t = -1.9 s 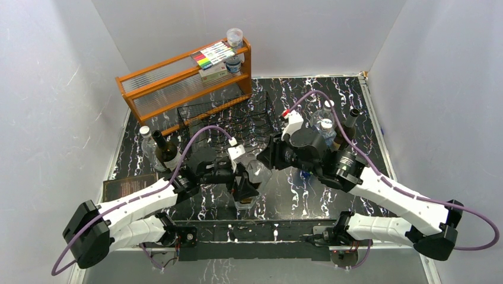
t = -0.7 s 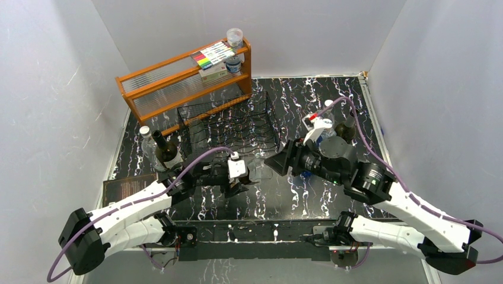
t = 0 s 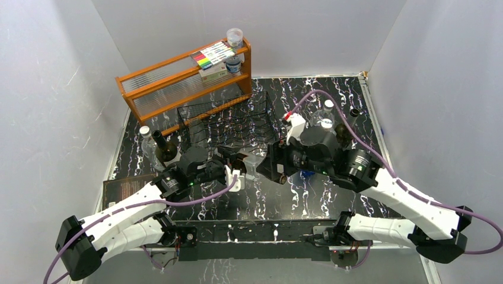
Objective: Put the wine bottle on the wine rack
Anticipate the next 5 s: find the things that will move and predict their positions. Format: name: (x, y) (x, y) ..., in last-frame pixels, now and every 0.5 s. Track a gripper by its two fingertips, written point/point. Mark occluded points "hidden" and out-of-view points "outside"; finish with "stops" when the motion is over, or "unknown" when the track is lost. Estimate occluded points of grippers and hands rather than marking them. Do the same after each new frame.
robot's left gripper: (240, 151)/(240, 167) (241, 149)/(240, 165) (239, 148)/(238, 164) (238, 148)/(238, 163) (235, 147)/(235, 163) (235, 148)/(235, 164) (235, 145)/(237, 168) (225, 135)/(238, 160) (209, 119)/(232, 139) (198, 112)/(224, 128) (201, 115)/(226, 131)
robot's right gripper: (257, 168)/(274, 160) (245, 178)/(262, 170) (245, 177)/(261, 171) (245, 177)/(261, 171) (244, 176)/(263, 169) (246, 176)/(261, 169) (251, 177)/(266, 170) (265, 184)/(280, 177) (256, 179)/(271, 171) (249, 179)/(264, 173) (241, 175)/(256, 170)

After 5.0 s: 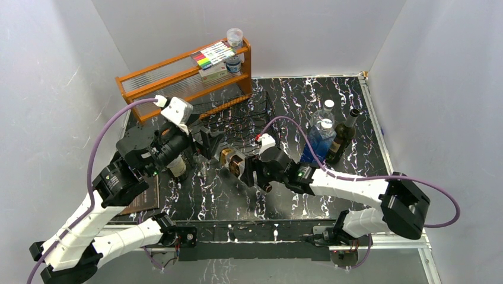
clear bottle with black and gold label: (238, 165) (233, 158) (226, 148) (218, 137) stops
robot's left gripper: (200, 115)/(225, 131) (202, 115)/(226, 132) (202, 118)/(227, 134) (202, 119)/(226, 135) (201, 120)/(226, 136) (200, 121)/(225, 137) (194, 117)/(219, 133) (200, 141)/(224, 152) (204, 148)/(228, 156) (210, 149)/(233, 159) (210, 149)/(232, 159)
robot's right gripper: (242, 176)/(257, 171) (236, 171)/(251, 166) (227, 161)/(243, 158) (219, 153)/(234, 150) (217, 152)/(233, 151) (211, 147)/(230, 147) (221, 134)/(241, 133) (251, 114)/(277, 109) (296, 116)/(326, 112) (314, 116)/(343, 114) (307, 126)/(333, 124)

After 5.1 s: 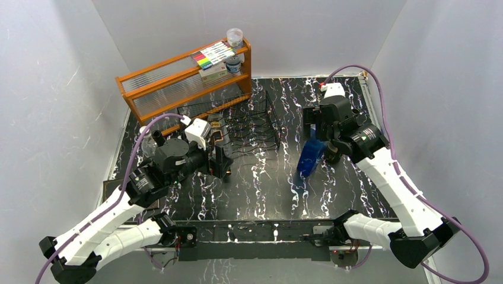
blue square bottle: (314, 150) (313, 150) (313, 151) (313, 152) (313, 152) (307, 156) (287, 166) (279, 167) (273, 168) stops
robot's left gripper: (210, 149)/(233, 159) (211, 150)/(233, 159) (212, 150)/(234, 159) (213, 150)/(235, 160) (215, 150)/(237, 159) (222, 149)/(243, 160) (237, 154)/(253, 169) (258, 157)/(271, 176) (261, 161)/(272, 182) (263, 164)/(272, 183) (268, 166)/(276, 185)
robot's right gripper: (307, 129)/(332, 127) (306, 137)/(330, 134) (310, 136)/(328, 135) (307, 138)/(332, 135) (309, 139)/(327, 135) (305, 143)/(322, 140) (288, 149)/(303, 149) (284, 149)/(298, 148) (282, 151)/(294, 151) stops

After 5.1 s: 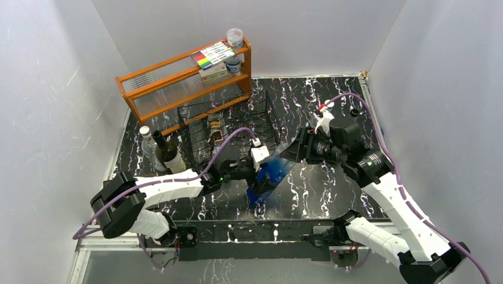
blue square bottle: (273, 171) (271, 171) (271, 169) (271, 165) (270, 159) (269, 156) (268, 156) (269, 156) (273, 155) (276, 163) (273, 163)
robot's left gripper: (268, 166)/(276, 186) (270, 171)/(277, 190) (266, 169)/(270, 185) (261, 150)/(262, 167) (263, 143)/(262, 159) (265, 141)/(262, 156) (262, 142)/(260, 157) (263, 141)/(262, 157) (256, 131)/(261, 156) (236, 123)/(253, 149) (229, 127)/(249, 150)
robot's right gripper: (281, 154)/(293, 155) (282, 155)/(293, 156) (281, 156)/(293, 157) (286, 147)/(303, 141) (278, 158)/(294, 151) (271, 170)/(286, 163) (271, 170)/(284, 163) (274, 167)/(288, 160) (278, 165)/(292, 160) (283, 178)/(297, 173) (278, 175)/(291, 170)

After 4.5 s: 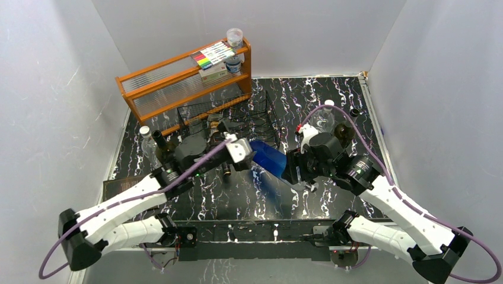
blue square bottle: (276, 163) (273, 163) (270, 163) (267, 162) (263, 156) (257, 150) (250, 144) (248, 136) (242, 134) stops
robot's left gripper: (243, 124)/(257, 151) (231, 127)/(250, 150) (229, 127)/(248, 150) (228, 128)/(248, 150) (229, 129)/(249, 150) (228, 129)/(249, 148) (228, 128)/(248, 147) (228, 128)/(249, 147) (223, 127)/(245, 146) stops
robot's right gripper: (283, 174)/(297, 169) (279, 176)/(293, 171) (277, 176)/(290, 171) (274, 175)/(287, 171) (271, 170)/(283, 167) (260, 163)/(273, 158) (256, 156)/(269, 151) (246, 150)/(259, 146) (243, 148)/(257, 146) (239, 148)/(254, 146) (235, 139)/(254, 136)

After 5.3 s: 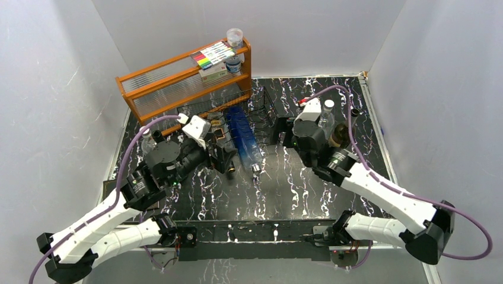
dark green wine bottle with tan label: (340, 140) (340, 140) (340, 140) (340, 140) (340, 140) (339, 142) (320, 158) (298, 173) (283, 180) (278, 180) (277, 178)
robot's left gripper: (214, 134)/(237, 148) (218, 155)/(239, 166) (220, 158)/(240, 171) (223, 159)/(242, 172) (222, 159)/(242, 170) (226, 155)/(246, 167) (251, 155)/(267, 169) (275, 173)/(283, 190) (275, 182)/(281, 198) (275, 183)/(280, 198) (266, 171)/(271, 191)
robot's right gripper: (270, 128)/(293, 128) (313, 119)/(339, 124) (332, 109)/(359, 116) (343, 115)/(362, 120) (347, 118)/(355, 120) (348, 120)/(358, 122) (329, 139)/(337, 140) (310, 151)/(316, 151) (302, 151)/(307, 152) (300, 152)/(305, 152) (296, 155)/(308, 154)

